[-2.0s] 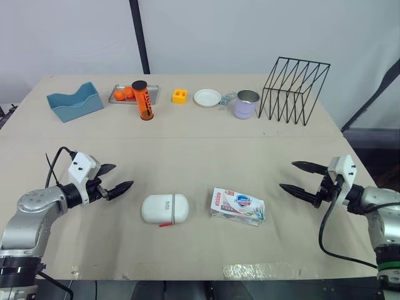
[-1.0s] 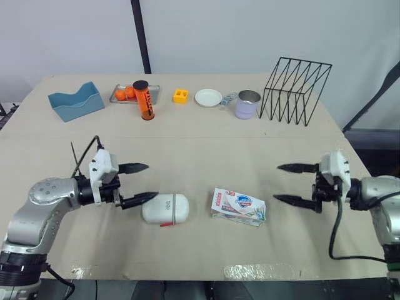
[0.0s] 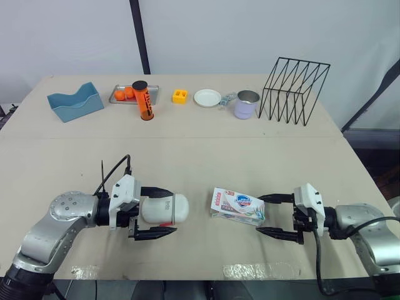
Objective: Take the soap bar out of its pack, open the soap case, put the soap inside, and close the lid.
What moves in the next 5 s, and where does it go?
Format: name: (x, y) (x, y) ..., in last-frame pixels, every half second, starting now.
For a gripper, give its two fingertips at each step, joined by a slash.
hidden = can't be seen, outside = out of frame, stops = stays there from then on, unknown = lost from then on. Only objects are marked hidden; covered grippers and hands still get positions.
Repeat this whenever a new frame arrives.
white printed soap pack: (238, 207) (238, 207) (238, 207) (238, 207) (239, 206) (239, 206) (239, 206) (239, 205) (240, 203) (241, 197) (253, 191)
left gripper: (173, 194)/(177, 229) (166, 188)/(172, 222) (155, 187)/(160, 219) (155, 186)/(161, 218) (156, 187)/(162, 218) (157, 187)/(163, 218) stops
right gripper: (257, 198)/(256, 228) (258, 197)/(256, 226) (259, 196)/(256, 226) (258, 198)/(256, 223) (261, 201)/(257, 220) (261, 201)/(257, 220) (262, 201)/(257, 220) (262, 200)/(257, 218) (263, 196)/(258, 213) (263, 184)/(260, 202) (276, 177)/(273, 195)

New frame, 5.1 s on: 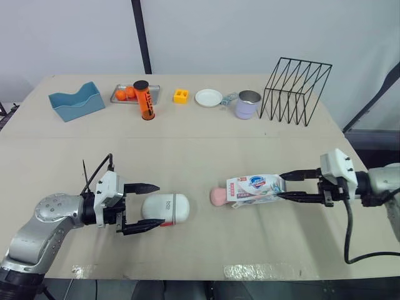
white printed soap pack: (256, 190) (294, 174) (313, 151) (305, 160) (302, 164) (296, 163) stops
left gripper: (160, 188)/(165, 221) (152, 184)/(156, 214) (148, 181)/(153, 212) (150, 182)/(155, 213) (152, 183)/(157, 214) (153, 183)/(159, 214) (154, 184)/(159, 215) (153, 186)/(157, 218) (149, 190)/(153, 221) (146, 191)/(147, 223) (146, 192)/(147, 225)
right gripper: (279, 176)/(276, 194) (323, 166)/(316, 182) (340, 155)/(326, 161) (326, 174)/(310, 174) (324, 178)/(305, 180) (331, 165)/(309, 175) (318, 157)/(298, 177) (240, 171)/(242, 205) (221, 177)/(226, 212) (230, 180)/(236, 215) (257, 185)/(261, 218)

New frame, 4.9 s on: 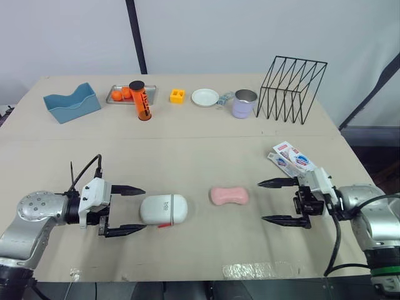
white soap case body with red strap: (159, 209) (159, 209) (159, 209) (159, 209) (159, 209) (159, 208) (160, 208) (178, 189) (187, 189) (189, 190) (190, 191)
white soap case lid: (181, 208) (181, 208) (181, 208) (181, 208) (181, 208) (182, 207) (183, 206) (203, 186) (212, 187) (215, 188) (215, 190)
left gripper: (146, 192)/(147, 225) (148, 193)/(146, 224) (154, 194)/(151, 226) (155, 195)/(154, 226) (156, 195)/(155, 225) (156, 194)/(157, 224) (156, 193)/(158, 223) (174, 173)/(178, 205) (183, 173)/(186, 206) (185, 174)/(188, 207) (186, 175)/(188, 208)
right gripper: (257, 184)/(261, 217) (258, 186)/(262, 219) (257, 186)/(261, 219) (256, 185)/(261, 219) (255, 185)/(259, 218) (253, 183)/(257, 216) (251, 182)/(255, 214) (226, 184)/(221, 197) (214, 186)/(209, 188) (213, 188)/(208, 192) (214, 189)/(210, 191)

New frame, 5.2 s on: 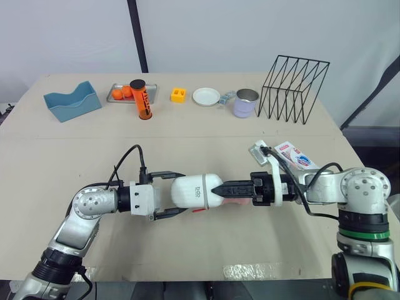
white soap case body with red strap: (190, 191) (190, 191) (190, 192) (190, 193) (190, 193) (189, 193) (189, 193) (188, 194) (184, 196) (180, 198) (172, 198)
white soap case lid: (215, 191) (215, 189) (217, 191) (227, 191) (256, 187) (277, 185) (275, 186) (269, 186) stops
gray ribbed soap tray: hidden hidden hidden hidden (195, 193) (194, 193) (193, 194) (193, 195) (188, 196) (183, 199) (176, 199)
left gripper: (186, 176)/(188, 208) (186, 175)/(189, 207) (185, 176)/(188, 209) (184, 177)/(187, 209) (183, 178)/(187, 209) (182, 178)/(187, 210) (181, 179)/(186, 210) (181, 179)/(186, 211) (177, 181)/(182, 212) (172, 184)/(177, 215) (165, 183)/(169, 214)
right gripper: (215, 189)/(211, 190) (214, 189)/(210, 189) (216, 191)/(213, 190) (227, 191)/(224, 190) (254, 187)/(252, 187) (277, 182)/(274, 187) (279, 180)/(272, 192) (280, 176)/(270, 192) (256, 165)/(252, 191) (240, 175)/(243, 209) (263, 181)/(264, 215)

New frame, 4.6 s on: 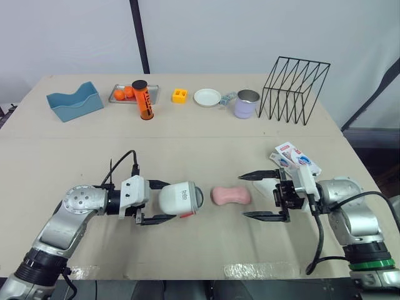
white soap case body with red strap: (179, 199) (170, 198) (163, 198) (160, 199) (163, 198) (161, 198) (152, 200) (144, 203) (136, 205) stops
gray ribbed soap tray: (182, 199) (174, 199) (168, 199) (166, 200) (176, 201) (188, 204) (188, 205) stops
left gripper: (171, 184)/(176, 216) (163, 183)/(167, 214) (158, 183)/(159, 213) (155, 183)/(154, 213) (158, 182)/(156, 212) (157, 182)/(154, 212) (150, 185)/(146, 214) (143, 187)/(139, 216) (136, 189)/(131, 219) (141, 181)/(136, 213) (160, 184)/(160, 218)
right gripper: (238, 178)/(242, 214) (269, 182)/(270, 215) (284, 188)/(283, 221) (278, 195)/(281, 230) (275, 195)/(278, 230) (274, 194)/(277, 229) (274, 194)/(277, 229) (274, 194)/(277, 229) (274, 194)/(277, 229) (273, 189)/(277, 223) (258, 183)/(261, 216)

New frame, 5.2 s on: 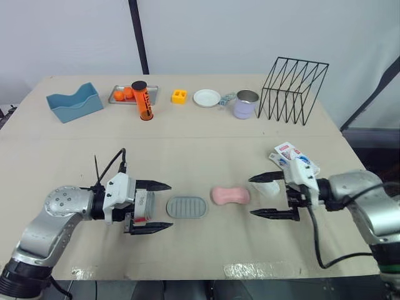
pink soap bar: (230, 196) (230, 196) (230, 196) (230, 196) (231, 194) (226, 188) (196, 194) (186, 200) stops
left gripper: (172, 187)/(174, 224) (176, 192)/(180, 227) (178, 191)/(183, 227) (180, 191)/(185, 226) (181, 193)/(186, 228) (172, 189)/(176, 224) (153, 186)/(156, 220) (144, 184)/(146, 216) (134, 183)/(138, 216) stops
right gripper: (248, 180)/(250, 212) (229, 178)/(230, 206) (226, 181)/(227, 208) (224, 181)/(225, 209) (224, 186)/(225, 204) (220, 179)/(220, 198) (191, 185)/(191, 204) (181, 192)/(180, 211) (177, 197)/(176, 215) (180, 194)/(179, 217) (184, 190)/(183, 217)

